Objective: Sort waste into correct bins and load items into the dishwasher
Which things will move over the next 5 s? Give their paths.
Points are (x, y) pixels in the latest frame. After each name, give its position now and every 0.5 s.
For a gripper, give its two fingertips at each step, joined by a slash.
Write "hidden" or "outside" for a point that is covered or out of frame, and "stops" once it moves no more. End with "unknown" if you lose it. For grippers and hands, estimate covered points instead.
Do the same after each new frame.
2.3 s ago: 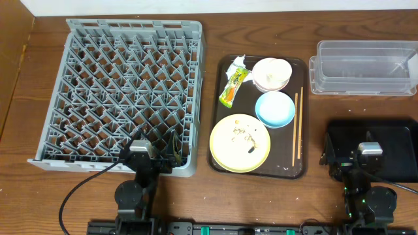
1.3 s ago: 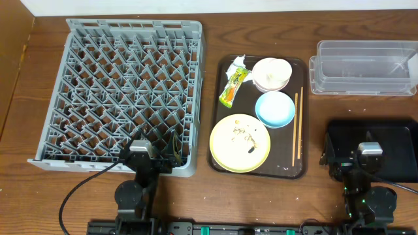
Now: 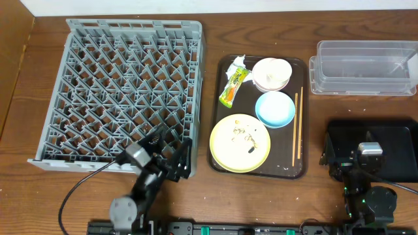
left gripper: (160, 128)/(189, 140) (161, 114)/(189, 122) (212, 93)/(226, 122) (252, 97)/(259, 129) (274, 88)/(279, 120) (285, 101)/(290, 126) (286, 106)/(290, 129) (283, 107)/(289, 130) (276, 99)/(280, 122) (260, 77)/(261, 99) (259, 68)/(260, 89)

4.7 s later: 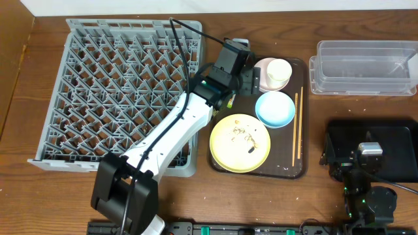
left gripper: (253, 68)/(253, 90) (262, 67)/(264, 89) (271, 67)/(274, 87) (278, 68)/(284, 88) (280, 77)/(291, 96) (278, 80)/(290, 99) (275, 78)/(288, 98) stops

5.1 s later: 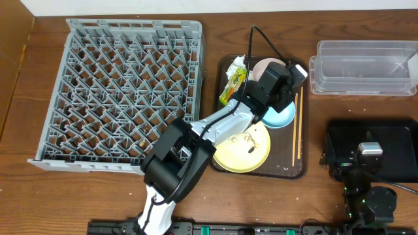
yellow-green snack wrapper: (234, 87) (234, 87) (234, 87) (234, 87) (234, 87) (234, 87) (234, 87) (234, 87) (234, 87) (233, 88) (240, 77)
left gripper: (274, 77)/(289, 99) (272, 72)/(286, 94) (230, 69)/(244, 91) (145, 69)/(158, 91) (100, 81)/(118, 104) (97, 83)/(116, 107) stops
right gripper: (327, 134)/(369, 132) (327, 134)/(369, 132) (327, 134)/(369, 132) (327, 134)/(369, 132) (311, 124)/(340, 112) (297, 94)/(302, 76) (264, 71)/(258, 54) (239, 80)/(251, 73) (225, 86)/(245, 85) (229, 86)/(241, 86) (238, 76)/(245, 76)

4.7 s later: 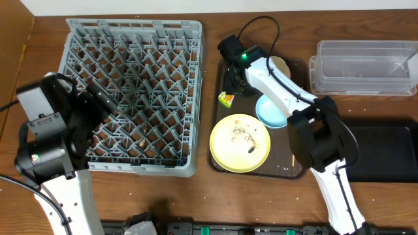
yellow-green snack wrapper: (233, 88) (244, 70) (255, 52) (318, 53) (359, 66) (360, 70) (360, 70) (360, 70) (360, 70) (360, 70) hidden
crumpled white napkin: hidden hidden (238, 70) (238, 70) (238, 70) (238, 70) hidden hidden (236, 55) (347, 64) (352, 71)
right gripper: (231, 86)/(239, 86) (242, 70)/(249, 69) (252, 54)/(259, 51) (317, 52)/(322, 49) (368, 63)/(355, 40) (284, 62)/(287, 43) (221, 77)/(247, 64) (228, 81)/(241, 72) (239, 56)/(245, 52) (347, 52)/(349, 46) (325, 45)/(325, 34)

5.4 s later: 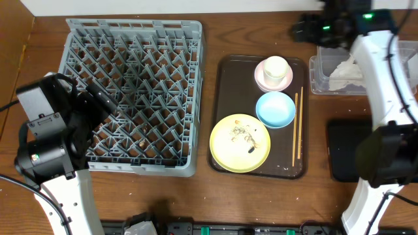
white cup: (275, 70) (275, 70) (275, 70) hidden hidden hidden hidden (158, 44) (149, 56) (146, 61) (162, 41)
right gripper: (298, 39)/(297, 25) (252, 64)/(269, 48) (254, 76)/(281, 65) (257, 78)/(282, 68) (259, 78)/(281, 68) (239, 66)/(260, 56) (190, 48)/(200, 37) (156, 45)/(161, 36) (147, 57)/(153, 48) (145, 64)/(152, 54) (164, 52)/(172, 39)

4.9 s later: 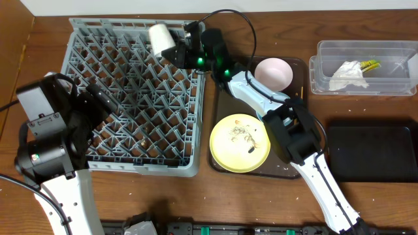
white cup: (162, 40) (165, 44) (169, 56) (170, 58) (170, 58) (170, 58) (170, 58) hidden hidden hidden hidden
pink bowl: (274, 74) (274, 74) (274, 74) (273, 75) (273, 75) (259, 65) (193, 48) (126, 53) (134, 68) (136, 67) (146, 69)
right gripper: (162, 54)/(171, 40) (170, 46)/(174, 35) (184, 40)/(186, 29) (208, 53)/(213, 44) (235, 70)/(244, 64) (241, 68)/(251, 64) (182, 51)/(190, 45) (120, 55)/(128, 48) (127, 65)/(135, 59) (129, 64)/(137, 57) (137, 68)/(144, 60)

